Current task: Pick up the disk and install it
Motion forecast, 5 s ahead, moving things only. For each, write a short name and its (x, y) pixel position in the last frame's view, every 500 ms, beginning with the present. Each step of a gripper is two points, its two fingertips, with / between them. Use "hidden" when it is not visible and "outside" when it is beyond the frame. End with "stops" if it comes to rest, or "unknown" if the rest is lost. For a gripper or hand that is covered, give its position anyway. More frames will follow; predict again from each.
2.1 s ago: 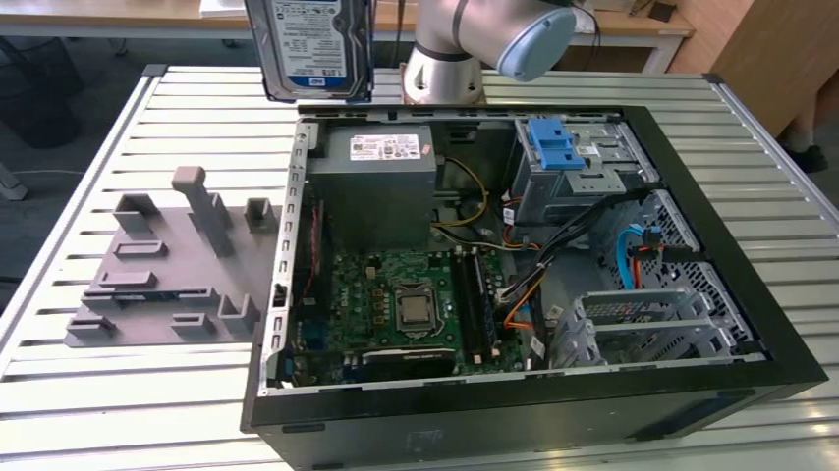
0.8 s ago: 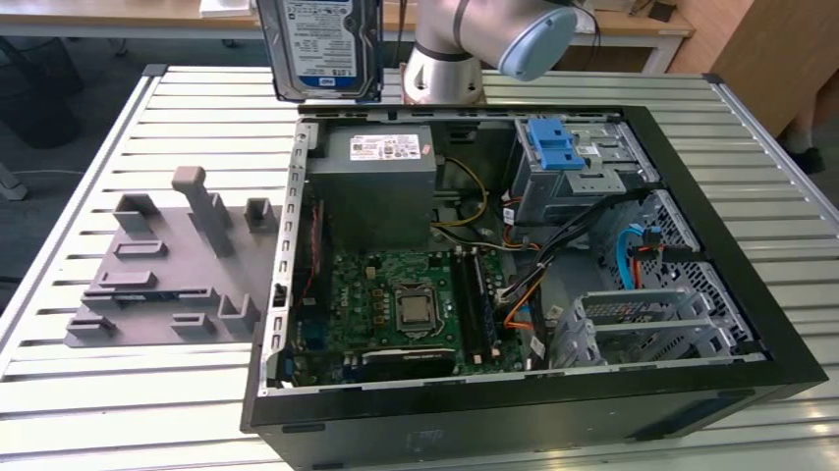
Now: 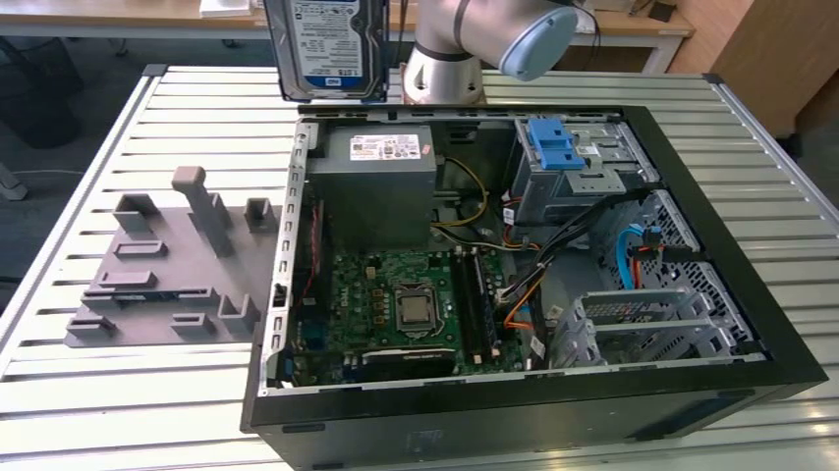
hard disk in blue caddy: (328, 31) (332, 31) (336, 31) (340, 31) (344, 31) (349, 31) (353, 31) (358, 31) (363, 31) (367, 31) (371, 31)

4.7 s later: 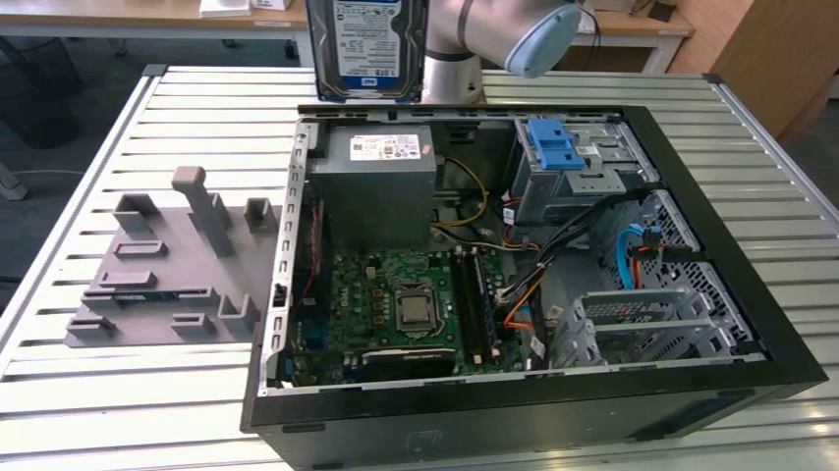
hard disk in blue caddy: (368, 31) (373, 31) (378, 31) (383, 31) (389, 31) (395, 31) (400, 31) (406, 31) (413, 31) (419, 31) (425, 31)

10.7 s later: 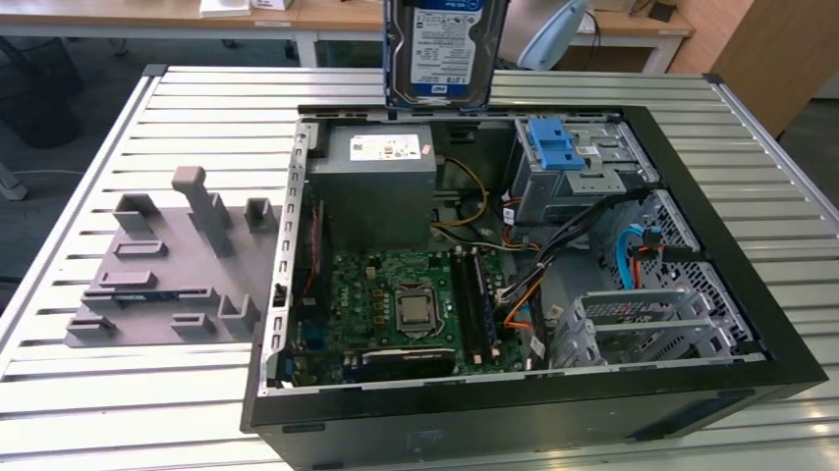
hard disk in blue caddy: (446, 37) (455, 37) (463, 39) (469, 41) (474, 43) (477, 45) (480, 47) (482, 49) (485, 52) (488, 55) (492, 57)
gripper: outside/(413, 7) outside/(424, 7) outside/(432, 8) outside/(439, 11) outside/(444, 14) (445, 2)/(447, 17) (447, 5)/(450, 19) (450, 8)/(453, 23) (452, 11)/(455, 26) (454, 13)/(457, 29) (456, 16)/(460, 32)

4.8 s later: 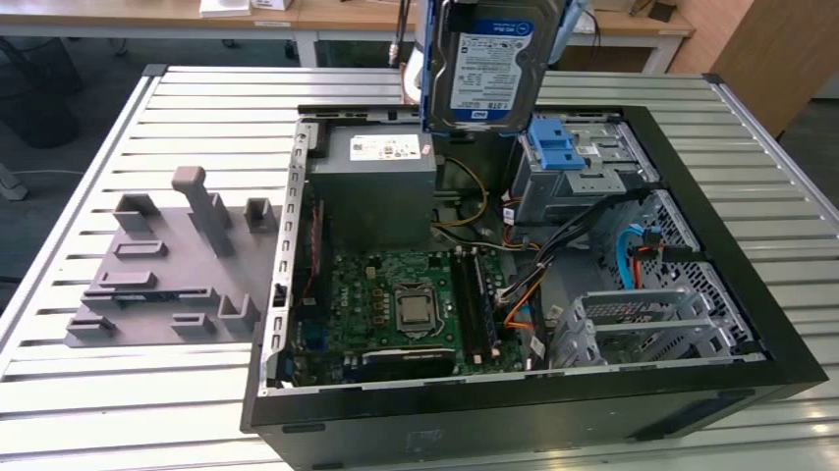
hard disk in blue caddy: (490, 56) (493, 59) (496, 62) (497, 63) (498, 64) (499, 65) (500, 67) (502, 72) (503, 77) (505, 82) (506, 88)
gripper: (456, 15)/(459, 31) (458, 18)/(461, 34) (460, 20)/(463, 37) (461, 23)/(465, 39) (461, 23)/(465, 40) (461, 23)/(465, 40) (462, 23)/(465, 40) (463, 29)/(466, 46) (464, 34)/(467, 52) (465, 41)/(468, 59) (466, 48)/(470, 67)

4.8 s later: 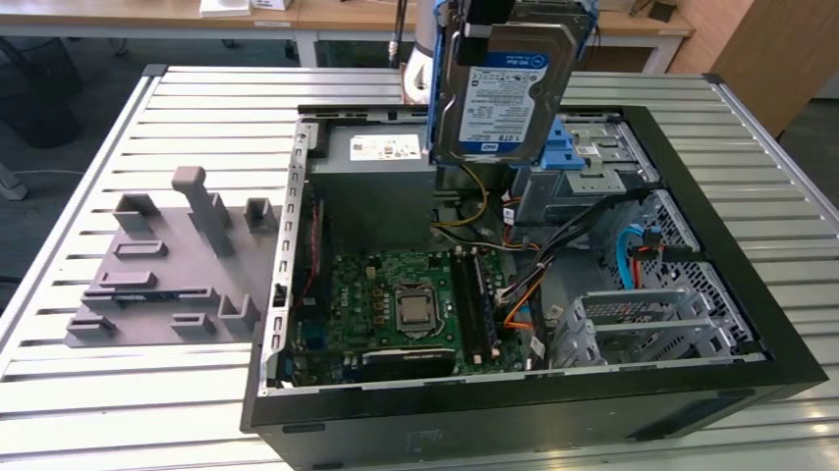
hard disk in blue caddy: (506, 85) (507, 93) (508, 100) (509, 109) (509, 110) (509, 112) (510, 114) (511, 116) (512, 120) (516, 122) (521, 124)
gripper: (466, 46)/(469, 64) (466, 52)/(470, 71) (464, 57)/(469, 77) (465, 67)/(470, 88) (466, 72)/(470, 93) (466, 73)/(471, 94) (467, 74)/(471, 95) (467, 77)/(472, 98) (468, 80)/(472, 102) (468, 83)/(473, 105) (474, 84)/(479, 106)

